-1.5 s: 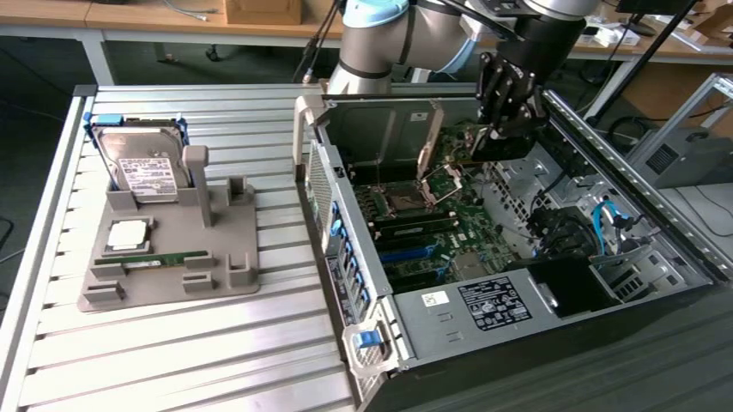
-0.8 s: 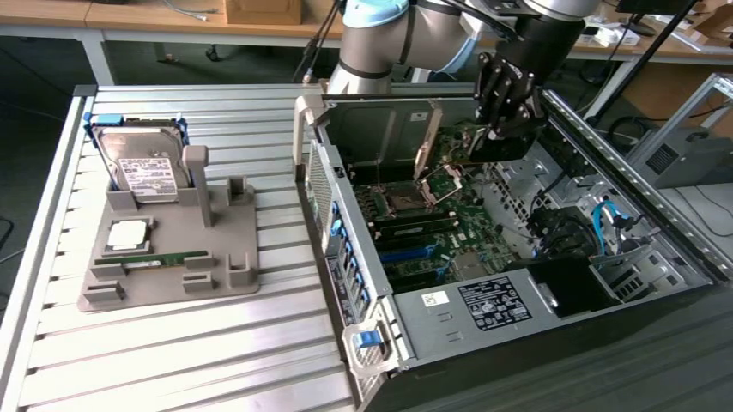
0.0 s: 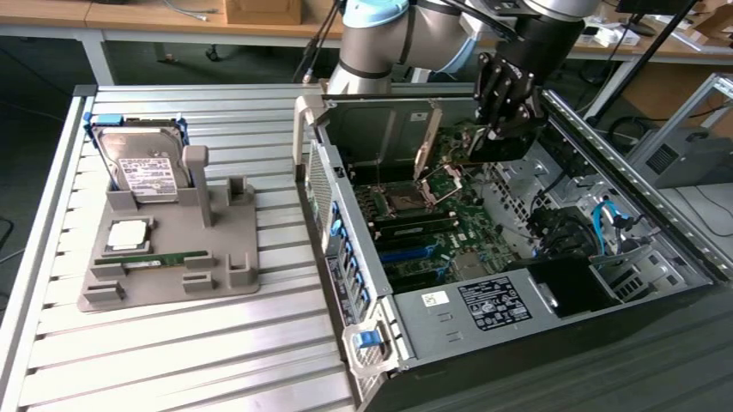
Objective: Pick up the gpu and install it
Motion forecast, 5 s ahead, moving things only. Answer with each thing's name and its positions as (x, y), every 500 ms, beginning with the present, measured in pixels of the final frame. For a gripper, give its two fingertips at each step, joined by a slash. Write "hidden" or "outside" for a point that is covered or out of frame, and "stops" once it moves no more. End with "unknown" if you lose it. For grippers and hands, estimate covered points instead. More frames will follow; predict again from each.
graphics card with metal bracket: (471, 141) (470, 142) (470, 143) (470, 144) (468, 146) (467, 148) (467, 149) (466, 150) stops
gripper: (477, 136)/(483, 146) (476, 137)/(482, 147) (476, 139)/(482, 149) (475, 140)/(481, 150) (475, 141)/(480, 152) (474, 143)/(480, 154) (473, 145)/(479, 155) (473, 147)/(478, 157) stops

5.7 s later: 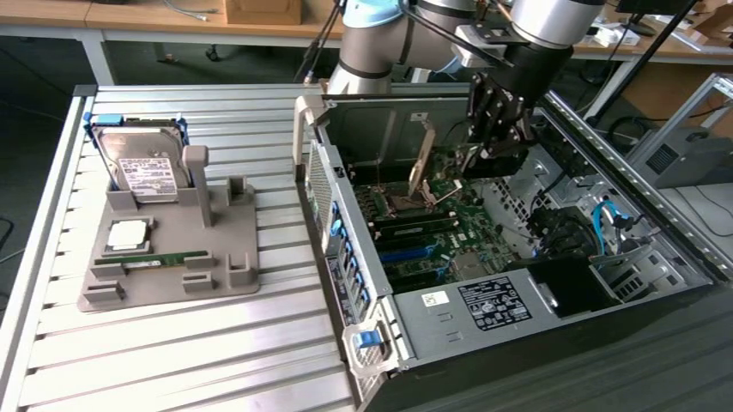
graphics card with metal bracket: (463, 157) (462, 158) (462, 160) (461, 161) (458, 163) (457, 166) (456, 168) (456, 170) (456, 173) stops
gripper: (470, 153)/(476, 164) (470, 155)/(475, 165) (469, 156)/(475, 167) (468, 158)/(474, 168) (466, 160)/(472, 170) (464, 161)/(470, 172) (463, 163)/(469, 174) (463, 165)/(469, 175) (463, 167)/(469, 178) stops

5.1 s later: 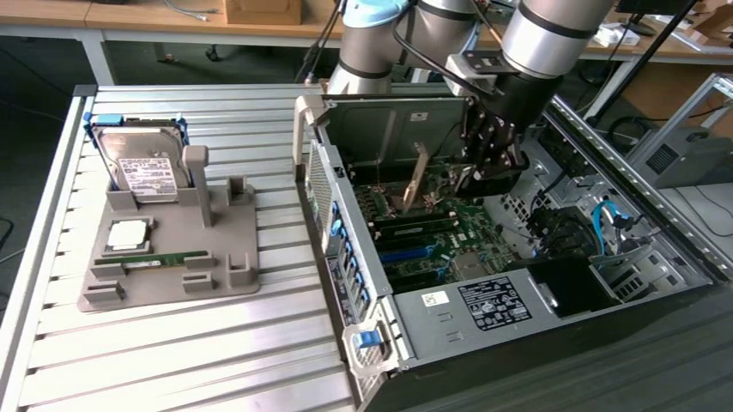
graphics card with metal bracket: (456, 179) (456, 180) (455, 182) (454, 183) (453, 185) (452, 186) (451, 187) (450, 189) stops
gripper: (464, 173)/(469, 184) (464, 175)/(469, 186) (462, 177)/(468, 188) (461, 178)/(466, 189) (460, 180)/(466, 190) (459, 181)/(465, 192) (459, 182)/(464, 193) stops

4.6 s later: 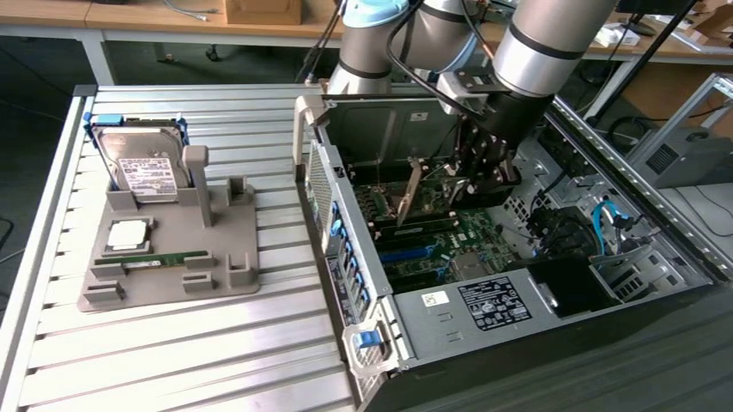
graphics card with metal bracket: (449, 191) (448, 193) (448, 196) (446, 197) (445, 199) (443, 200) (442, 202) stops
gripper: (458, 186)/(463, 197) (457, 188)/(462, 199) (456, 190)/(462, 201) (456, 192)/(461, 203) (454, 193)/(459, 204) (452, 194)/(457, 205) (451, 195)/(456, 206) stops

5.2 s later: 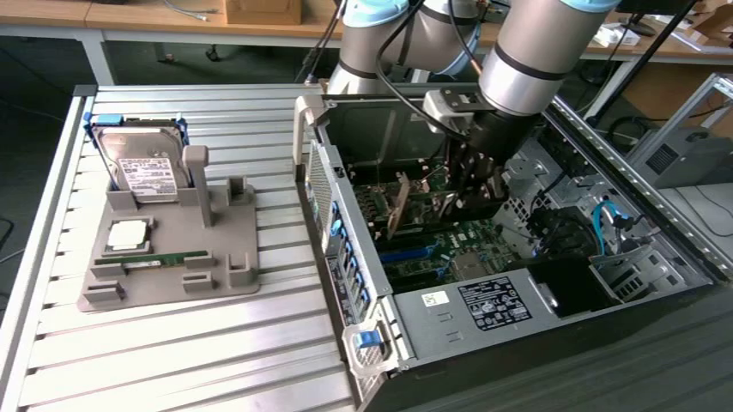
gripper: (448, 199)/(453, 211) (447, 200)/(452, 212) (445, 202)/(450, 213) (444, 203)/(449, 214) (443, 204)/(448, 215) (442, 205)/(447, 216) (442, 206)/(447, 217) (440, 207)/(445, 218) (439, 208)/(444, 219) stops

